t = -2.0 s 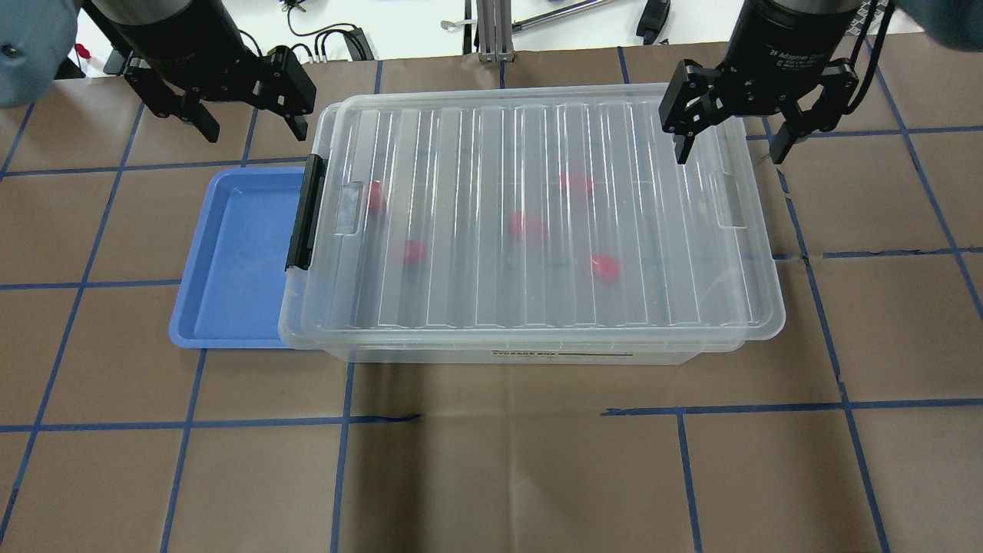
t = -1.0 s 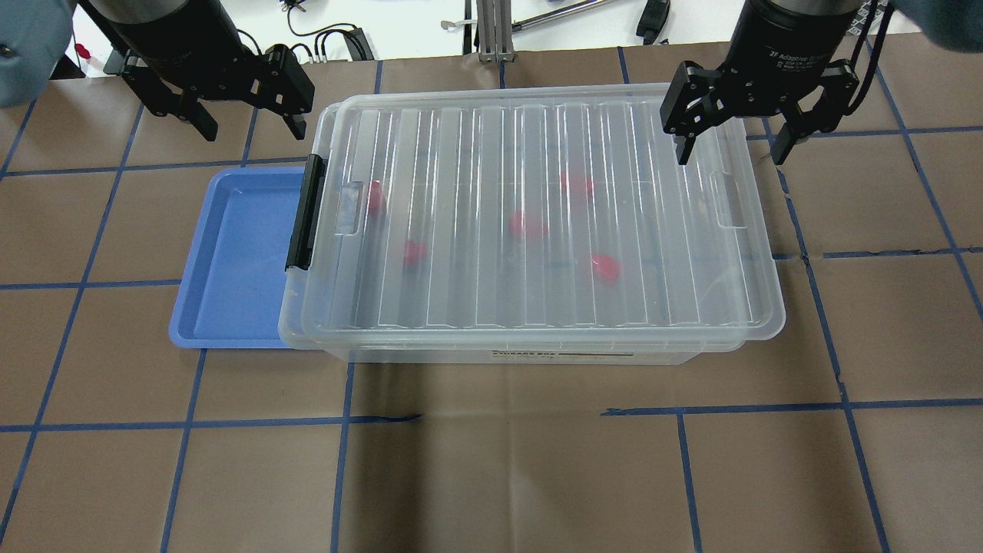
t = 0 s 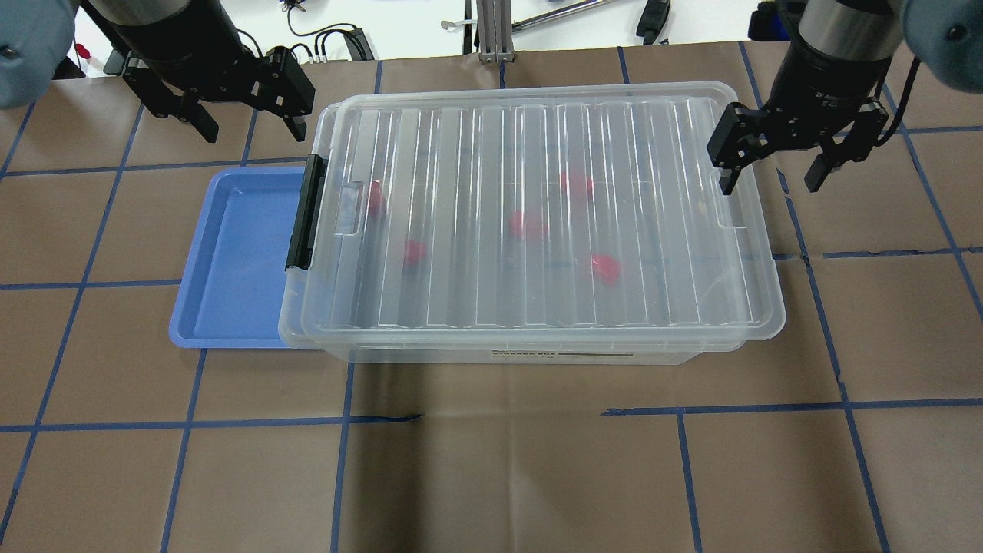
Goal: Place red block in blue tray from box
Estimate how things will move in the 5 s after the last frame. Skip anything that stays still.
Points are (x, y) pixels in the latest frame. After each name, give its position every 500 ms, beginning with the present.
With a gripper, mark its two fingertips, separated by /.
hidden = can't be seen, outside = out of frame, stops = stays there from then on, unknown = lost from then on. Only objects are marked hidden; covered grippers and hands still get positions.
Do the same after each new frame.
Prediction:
clear plastic box lid: (539, 209) (539, 209) (539, 209) (539, 209) (571, 210) (594, 210) (618, 212) (640, 213) (661, 213) (672, 214) (673, 214)
robot's left gripper: (218, 136)/(299, 134) (219, 136)/(300, 134) (218, 135)/(300, 133) (218, 135)/(299, 133) (218, 134)/(299, 133) (218, 135)/(299, 133) (220, 136)/(301, 135) (219, 135)/(300, 133) (220, 134)/(300, 135) (234, 142)/(308, 157) (267, 144)/(315, 184)
robot's right gripper: (729, 191)/(808, 188) (752, 206)/(825, 200) (745, 219)/(814, 213) (750, 217)/(817, 209) (775, 212)/(841, 204) (799, 213)/(865, 204) (825, 215)/(892, 207) (852, 218)/(919, 210) (873, 220)/(941, 212) (879, 214)/(949, 207) (864, 195)/(940, 191)

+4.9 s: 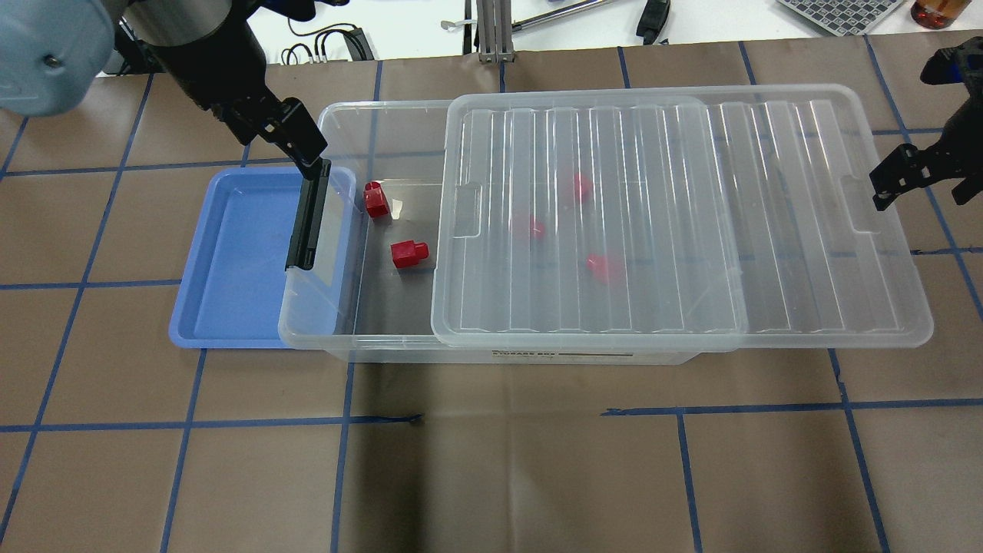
red block: (409, 253) (409, 253) (409, 253) (409, 253) (409, 253) (409, 253) (409, 253) (409, 252) (400, 236) (369, 205) (327, 191)
robot's left gripper: (261, 142)/(315, 178) (299, 159)/(317, 211) (332, 153)/(332, 206) (373, 168)/(373, 218) (388, 196)/(389, 244) (397, 218)/(400, 265) (400, 227)/(404, 270) (401, 237)/(403, 264) (396, 230)/(398, 248) (362, 200)/(365, 219) (305, 166)/(309, 187)
robot's right gripper: (873, 199)/(948, 195) (805, 171)/(887, 172) (710, 164)/(794, 168) (680, 161)/(763, 164) (675, 167)/(759, 171) (680, 176)/(765, 179) stops

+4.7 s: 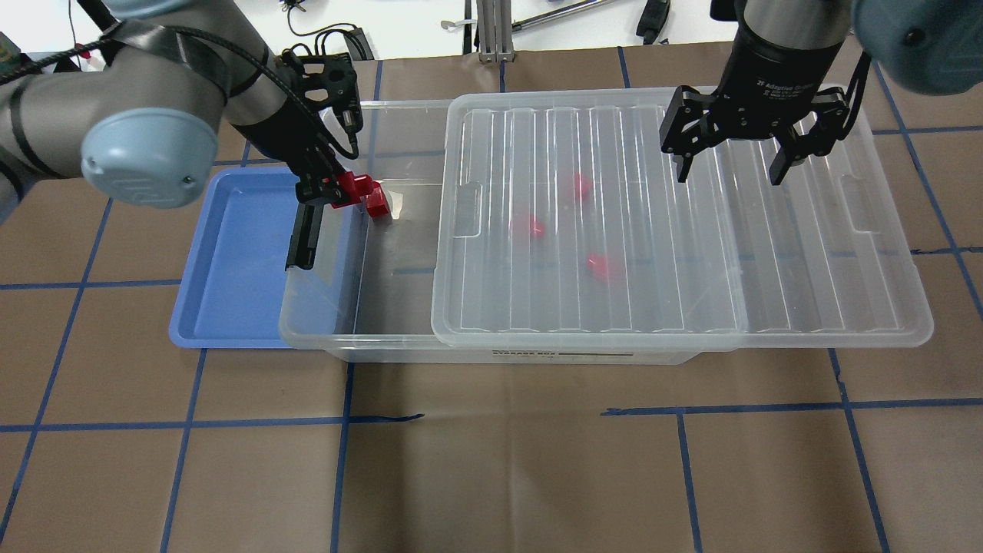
clear plastic box lid: (673, 214) (673, 214) (673, 214) (673, 214) (673, 214) (673, 214) (673, 214) (671, 214) (663, 213) (650, 212) (623, 214)
red block: (352, 189) (305, 193) (258, 198) (231, 210) (256, 239) (266, 253) stops
robot's left gripper: (341, 181)/(344, 201) (264, 161)/(267, 183) (209, 181)/(206, 202) (229, 204)/(227, 223) (255, 235)/(253, 253) (264, 246)/(261, 264) (264, 232)/(259, 268) (248, 203)/(245, 250) (248, 151)/(251, 198) (253, 108)/(281, 153) (222, 100)/(288, 127)
robot's right gripper: (682, 178)/(768, 181) (684, 178)/(769, 181) (729, 168)/(814, 168) (844, 168)/(926, 163) (916, 198)/outside (937, 239)/outside (928, 257)/outside (918, 260)/outside (900, 258)/(973, 261) (882, 253)/(952, 262) (860, 256)/(930, 269)

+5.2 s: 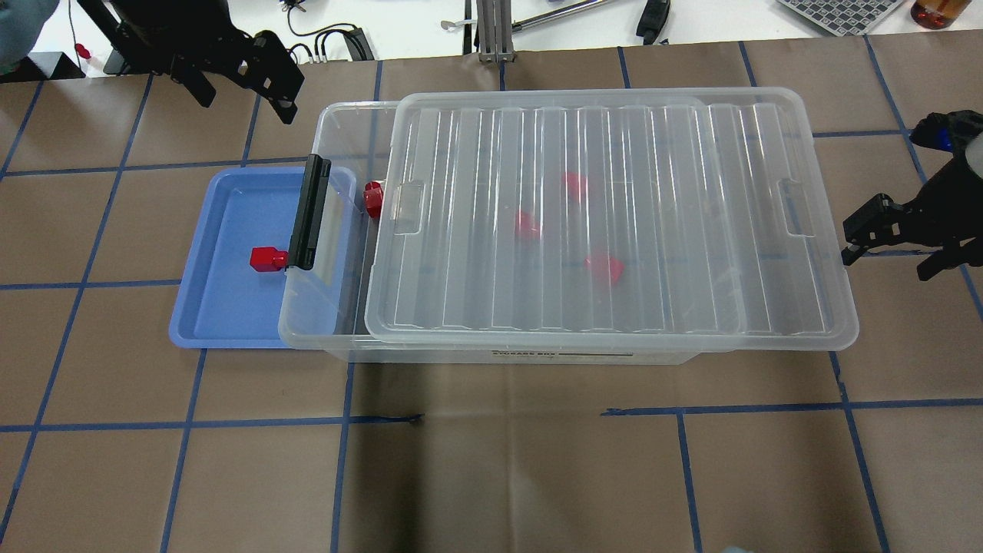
clear plastic box lid: (605, 215) (592, 215) (591, 215) (589, 215) (587, 215) (573, 215) (552, 216) (534, 217) stops
robot's left gripper: (213, 101)/(288, 116) (205, 128)/(287, 122) stops
robot's right gripper: (848, 259)/(919, 273) (824, 257)/(893, 276) (805, 259)/(874, 279) (786, 255)/(851, 276) (759, 255)/(823, 275) (739, 259)/(800, 281) (722, 257)/(780, 284) (696, 259)/(755, 288) (711, 250)/(775, 272) (753, 207)/(826, 217) (738, 162)/(823, 169)

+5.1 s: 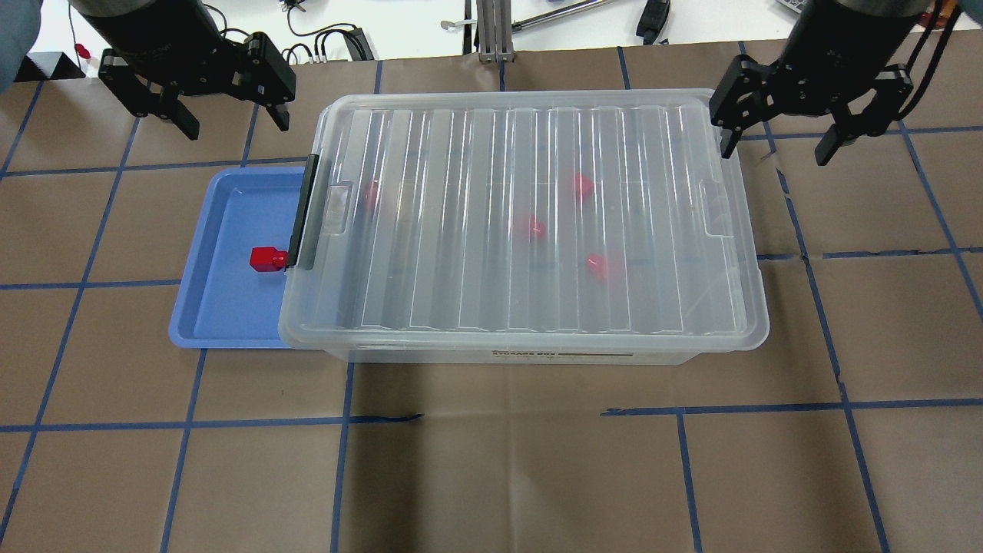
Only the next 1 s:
robot's right gripper: (731, 156)/(817, 163) (693, 154)/(783, 156) (690, 159)/(780, 161)

